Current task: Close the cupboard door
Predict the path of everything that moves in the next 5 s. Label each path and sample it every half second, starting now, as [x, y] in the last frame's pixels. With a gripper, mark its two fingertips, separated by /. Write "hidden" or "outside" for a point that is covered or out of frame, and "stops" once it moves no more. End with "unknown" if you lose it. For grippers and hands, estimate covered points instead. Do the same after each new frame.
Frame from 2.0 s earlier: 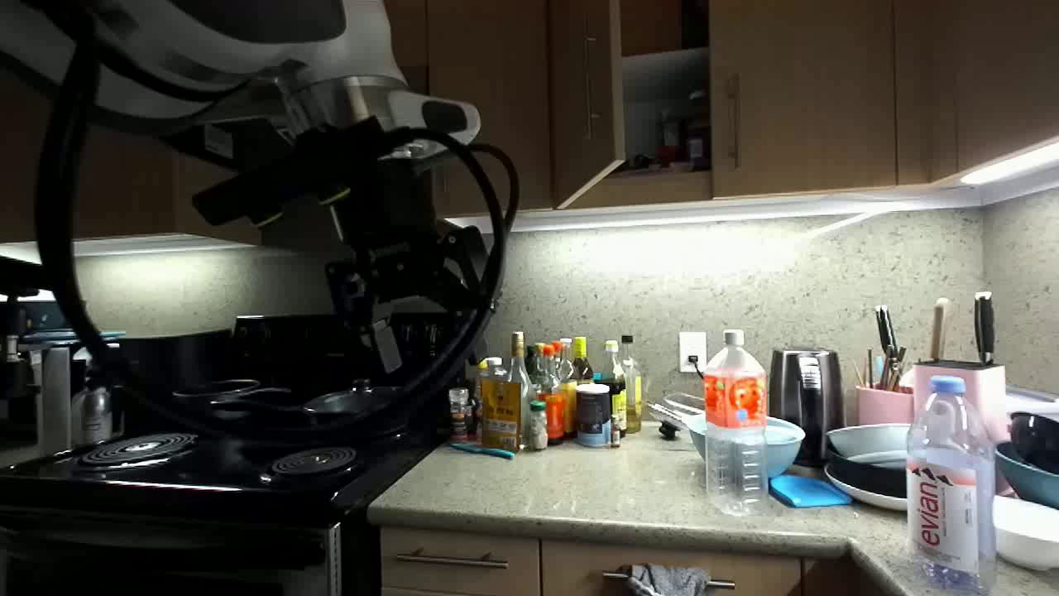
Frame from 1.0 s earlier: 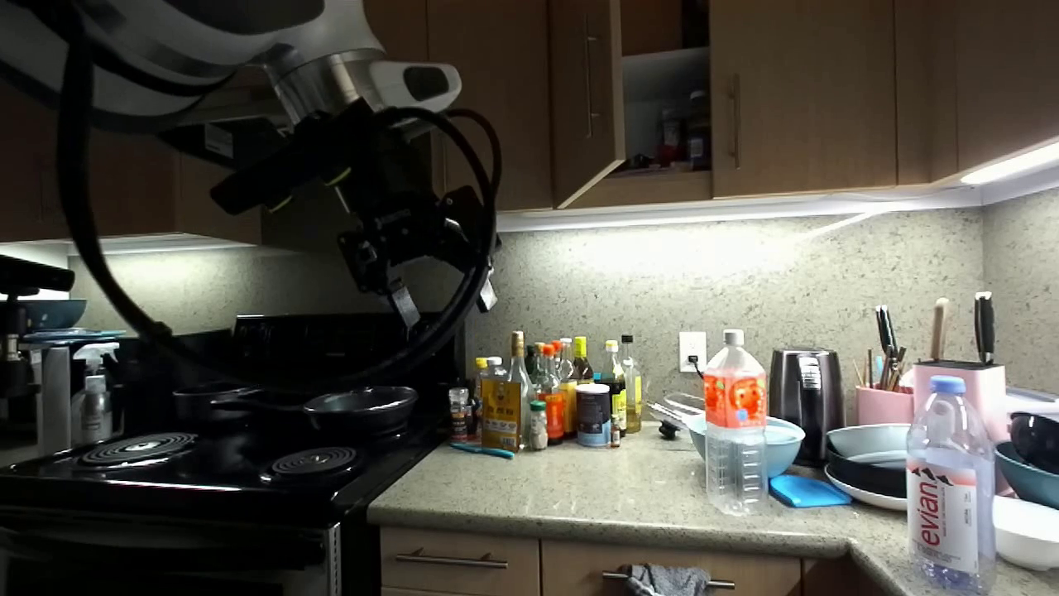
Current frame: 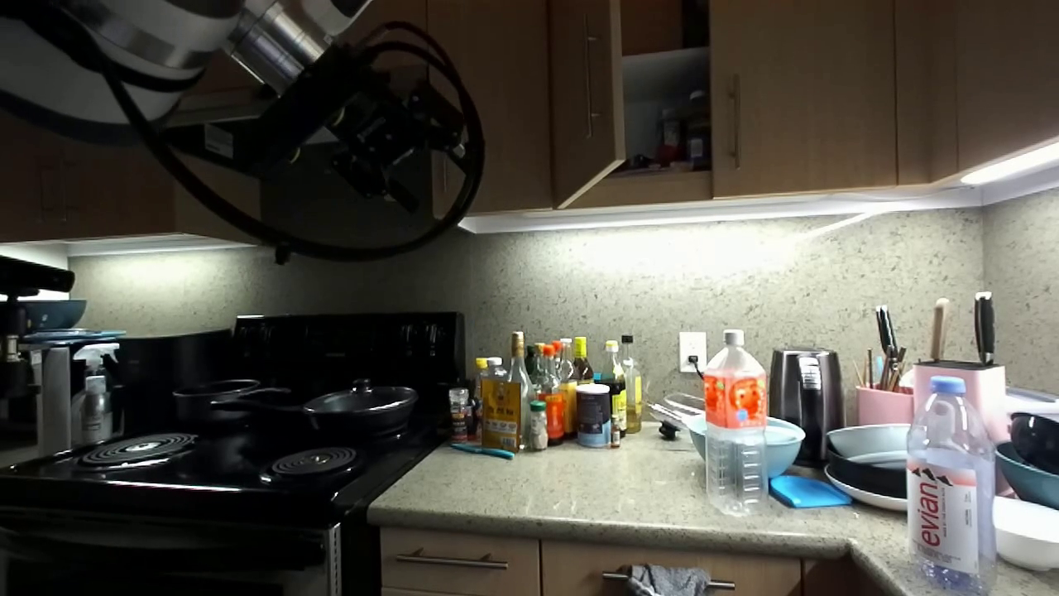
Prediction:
black robot gripper: [415, 209]/[468, 171] [440, 150]/[480, 107] [459, 109]/[490, 64] [470, 95]/[499, 50] [488, 87]/[517, 46] [501, 88]/[531, 51] [498, 60]/[527, 28] [496, 26]/[525, 0] outside outside outside

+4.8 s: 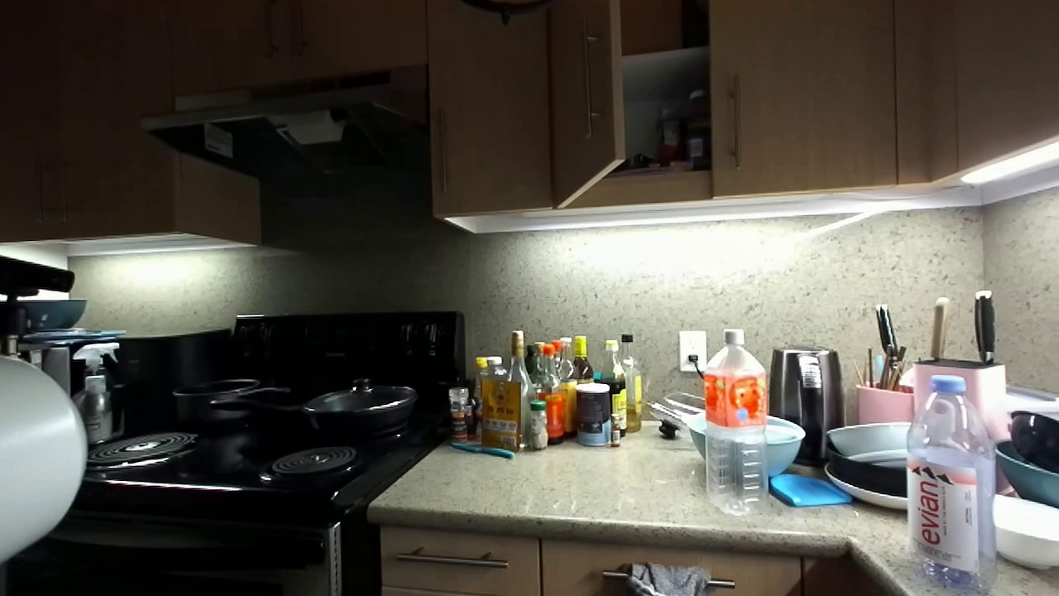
black robot gripper: outside outside outside outside outside outside [577, 28]/[606, 0] [579, 25]/[607, 0] [583, 25]/[609, 0] [584, 25]/[611, 0] [599, 33]/[625, 3]

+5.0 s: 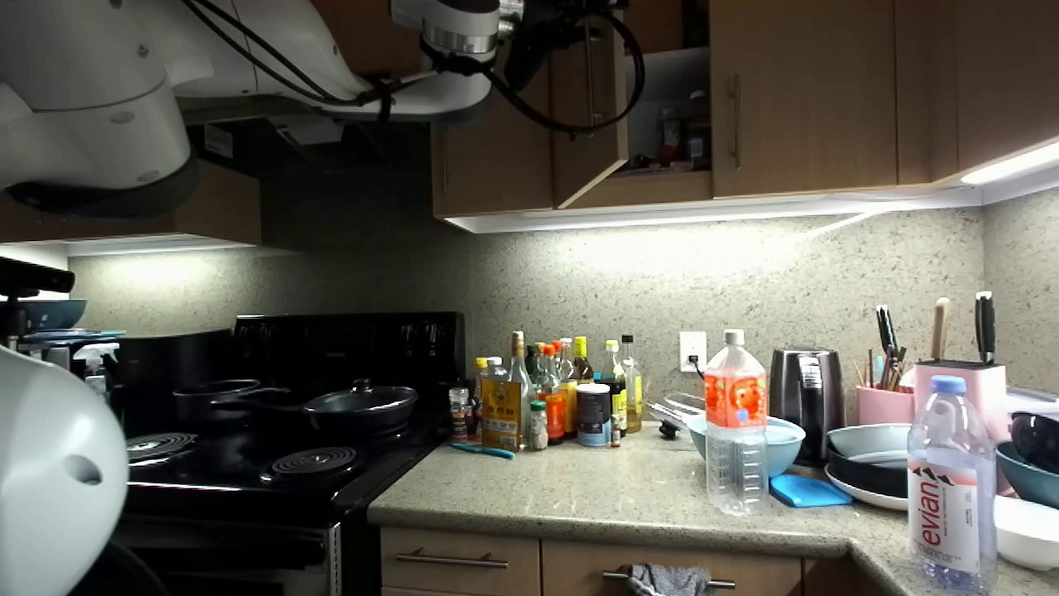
wooden cupboard door: [589, 91] [595, 91] [600, 91] [604, 91] [607, 91] [610, 91] [620, 93] [624, 93] [628, 94] stops
black robot gripper: [599, 33]/[625, 3] [613, 36]/[638, 5] [621, 38]/[645, 5] [627, 40]/[652, 5] [630, 41]/[654, 5] [633, 44]/[656, 8] [649, 56]/[672, 22] [638, 57]/[661, 23] [627, 57]/[651, 25] [614, 60]/[638, 28] [596, 70]/[623, 32]

